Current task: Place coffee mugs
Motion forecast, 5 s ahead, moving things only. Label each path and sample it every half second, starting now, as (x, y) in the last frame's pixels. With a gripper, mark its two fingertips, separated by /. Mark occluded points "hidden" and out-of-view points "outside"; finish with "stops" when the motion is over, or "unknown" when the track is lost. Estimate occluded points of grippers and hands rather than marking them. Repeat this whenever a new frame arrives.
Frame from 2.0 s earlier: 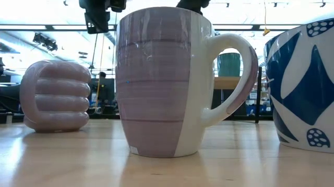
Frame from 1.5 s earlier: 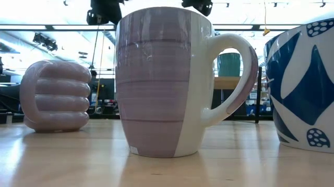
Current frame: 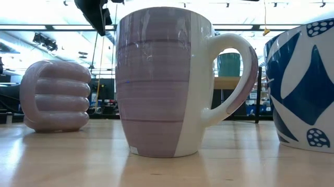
blue and white patterned mug: (315, 86) (315, 86) (315, 86) (315, 86) (315, 86) (316, 88) (309, 74) (265, 39) (225, 30) (210, 49) (207, 60)
robot's left gripper: (103, 35)/(102, 32) (108, 19)/(107, 17) (107, 5)/(106, 3) (106, 8)/(106, 6) (106, 8)/(105, 6) (106, 8)/(105, 6) (106, 7)/(105, 5) (108, 3)/(107, 0) (111, 3)/(111, 1) (116, 1)/outside (125, 6)/(126, 4)
robot's right gripper: outside outside outside outside/(320, 8) outside/(324, 46) outside outside (289, 19)/(284, 21) (237, 19)/(234, 20) (215, 29)/(214, 30) (212, 45)/(211, 45)

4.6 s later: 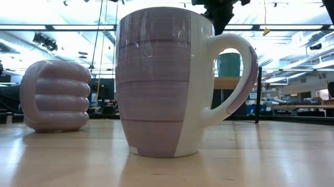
blue and white patterned mug: (208, 54) (207, 62) stops
robot's left gripper: (117, 1)/outside (127, 9)/(128, 7) (130, 14)/(131, 12) (130, 13)/(131, 11) (131, 9)/(131, 7) (130, 1)/outside outside outside outside outside outside
robot's right gripper: (215, 34)/(213, 35) (210, 46)/(210, 46) (208, 54)/(208, 54) (210, 58)/(209, 58) (211, 56)/(208, 57) (207, 48)/(205, 48) (204, 50)/(204, 50) (205, 52)/(205, 51) (206, 53)/(206, 52) (204, 50)/(204, 49) (192, 31)/(194, 31)

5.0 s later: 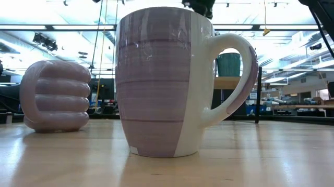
robot's left gripper: outside (87, 3)/outside (62, 12)/(60, 7) (54, 17)/(51, 12) outside outside outside outside outside outside outside
robot's right gripper: (192, 31)/(194, 31) (177, 6)/(181, 12) outside outside outside outside outside outside outside outside outside

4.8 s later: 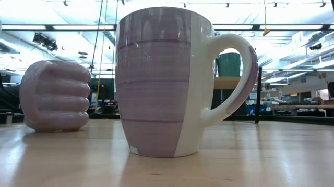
light blue mug: hidden hidden hidden (107, 55) (125, 67) hidden hidden hidden hidden hidden hidden
robot's left gripper: outside (14, 25)/(13, 24) (60, 42)/(60, 42) (104, 37)/(103, 37) (117, 61)/(117, 60) (131, 75)/(130, 75) (142, 87)/(140, 87) (148, 87)/(145, 87) (154, 85)/(146, 86) (150, 72)/(141, 74) (145, 15)/(144, 9)

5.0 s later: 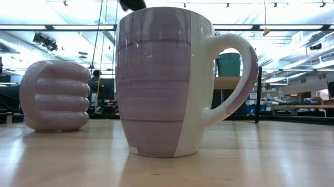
robot's left gripper: (145, 15)/(144, 9) outside outside outside outside outside outside outside outside outside outside
robot's right gripper: outside outside outside (138, 24)/(146, 32) (139, 55)/(147, 59) (139, 61)/(147, 66) (142, 77)/(150, 81) (147, 89)/(154, 92) (154, 91)/(157, 93) (169, 88)/(169, 89) (187, 63)/(186, 64)

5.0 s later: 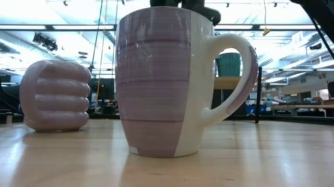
robot's right gripper: (187, 63)/(186, 64) (195, 20)/(193, 21) (193, 20)/(191, 21) (193, 30)/(192, 31) (190, 19)/(189, 20) (190, 40)/(189, 40) (190, 48)/(189, 49) (191, 49)/(190, 49) (192, 52)/(191, 53) (193, 53)/(189, 53) (188, 51)/(186, 51)

